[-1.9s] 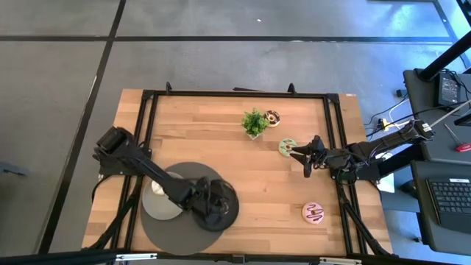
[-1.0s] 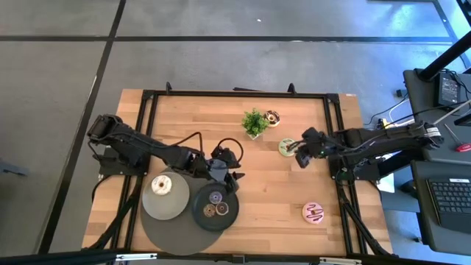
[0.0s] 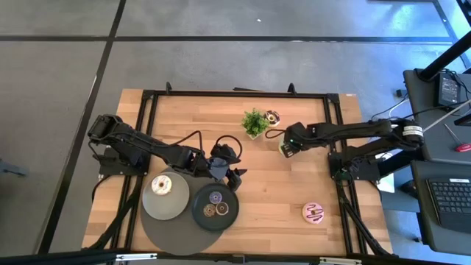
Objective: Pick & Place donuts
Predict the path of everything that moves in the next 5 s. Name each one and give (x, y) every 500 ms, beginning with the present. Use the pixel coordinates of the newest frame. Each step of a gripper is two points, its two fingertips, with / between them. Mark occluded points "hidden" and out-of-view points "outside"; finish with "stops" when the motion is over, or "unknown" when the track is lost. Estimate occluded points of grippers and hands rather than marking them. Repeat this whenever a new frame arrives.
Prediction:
green frosted donut: (288, 147) (286, 148) (285, 149) (285, 150) (277, 153) (248, 153) (229, 159) (224, 165) stops
robot's left gripper: (241, 161)/(247, 170) (241, 161)/(247, 170) (241, 161)/(247, 170) (241, 161)/(247, 170) (241, 166)/(246, 175) (216, 165)/(222, 174) (199, 171)/(206, 179) (199, 170)/(206, 178) (200, 166)/(207, 174) (206, 159)/(214, 166) (216, 158)/(225, 163)
robot's right gripper: (291, 146)/(296, 144) (287, 146)/(292, 143) (284, 146)/(294, 141) (284, 147)/(291, 143) (280, 153)/(282, 151) (249, 152)/(250, 149) (224, 158)/(225, 156) (224, 164)/(225, 161) (225, 166)/(229, 158) (248, 158)/(252, 150) (273, 153)/(278, 147)

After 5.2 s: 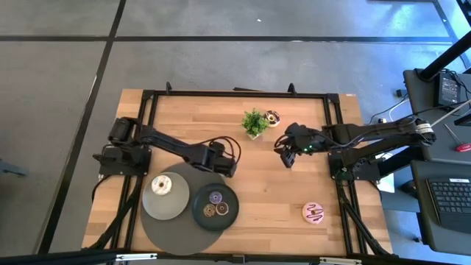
green frosted donut: (226, 167) (226, 167) (224, 166) (205, 177) (185, 187) (178, 191) stops
robot's left gripper: (216, 162)/(225, 166) (218, 164)/(223, 166) (219, 163)/(221, 164) (201, 173)/(202, 174) (177, 193)/(178, 193) (174, 196)/(175, 196) (173, 194)/(175, 195) (174, 194)/(175, 194) (173, 194)/(175, 194) (168, 193)/(175, 194) (169, 189)/(176, 190)

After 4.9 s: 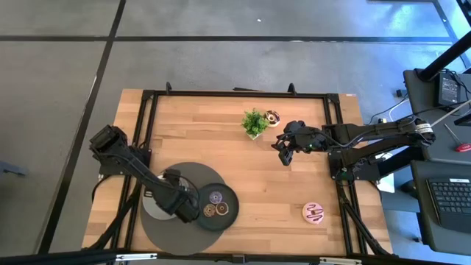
pink frosted donut: (313, 213) (313, 213) (313, 213) (313, 213) (313, 213) (313, 213) (313, 213) (312, 213) (310, 213) (271, 188) (239, 167)
robot's left gripper: (168, 189)/(175, 191) (172, 188)/(179, 189) (172, 189)/(179, 190) (171, 187)/(178, 188) (186, 176)/(193, 178) (218, 163)/(223, 168) (222, 156)/(227, 161) (222, 157)/(227, 162) (222, 158)/(227, 163) (219, 162)/(224, 168) (207, 161)/(211, 168)
robot's right gripper: (272, 146)/(276, 138) (272, 146)/(276, 138) (272, 146)/(276, 138) (272, 146)/(276, 138) (274, 161)/(277, 153) (300, 201)/(301, 192) (311, 214)/(314, 204) (315, 212)/(319, 205) (316, 209)/(316, 209) (277, 188)/(277, 188) (243, 159)/(243, 159)

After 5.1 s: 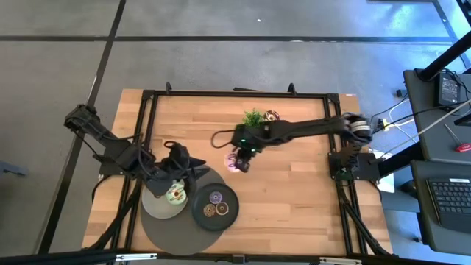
pink frosted donut: (234, 163) (226, 162) (226, 164) (226, 164) (226, 164) (226, 164) (226, 164) (222, 165) (194, 178) (165, 204) (159, 205)
robot's left gripper: (207, 162)/(210, 169) (206, 166)/(209, 173) (206, 167)/(209, 173) (213, 165)/(217, 172) (222, 156)/(227, 161) (221, 155)/(230, 159) (217, 162)/(224, 165) (220, 160)/(221, 161) (192, 174)/(192, 174) (162, 205)/(162, 205) (152, 205)/(153, 205)
robot's right gripper: (236, 159)/(236, 159) (227, 158)/(227, 158) (227, 161)/(229, 156) (243, 156)/(245, 149) (274, 162)/(277, 156) (274, 160)/(277, 155) (274, 160)/(277, 154) (274, 160)/(277, 154) (273, 158)/(276, 152) (270, 153)/(273, 146) (269, 153)/(272, 146)

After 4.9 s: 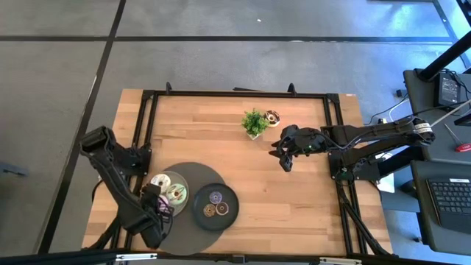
robot's left gripper: (153, 204)/(153, 205) (152, 205)/(153, 205) (153, 203)/(155, 204) (147, 204)/(154, 206) (143, 204)/(152, 207) (141, 215)/(150, 217) (140, 212)/(148, 214) (142, 212)/(150, 213) (160, 206)/(169, 207) (199, 168)/(205, 173) (202, 163)/(209, 167)
robot's right gripper: (269, 153)/(272, 146) (268, 153)/(271, 146) (268, 152)/(270, 146) (268, 152)/(270, 146) (268, 152)/(270, 145) (267, 152)/(270, 145) (267, 151)/(270, 144) (267, 151)/(270, 144) (270, 148)/(273, 143) (272, 123)/(278, 119) (273, 120)/(278, 118)

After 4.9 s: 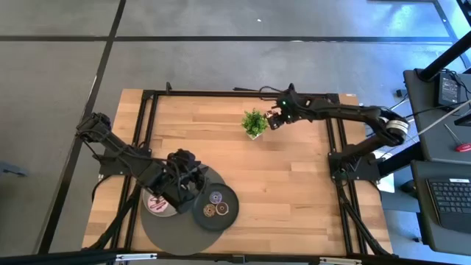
chocolate striped donut: (272, 119) (272, 119) (274, 119) (278, 134) (280, 152) (264, 172) (258, 182) stops
robot's left gripper: (202, 163)/(209, 167) (202, 163)/(209, 167) (202, 163)/(209, 168) (202, 162)/(209, 167) (205, 154)/(212, 158) (213, 155)/(219, 160) (213, 155)/(220, 161) (214, 155)/(221, 161) (237, 159)/(243, 166) (249, 173)/(255, 178) (251, 177)/(256, 182)
robot's right gripper: (273, 120)/(278, 118) (273, 118)/(278, 116) (277, 119)/(279, 118) (291, 118)/(291, 118) (284, 148)/(284, 148) (265, 170)/(265, 170) (260, 177)/(260, 176) (260, 181)/(261, 176) (268, 179)/(270, 171) (280, 171)/(283, 164) (281, 171)/(284, 164)

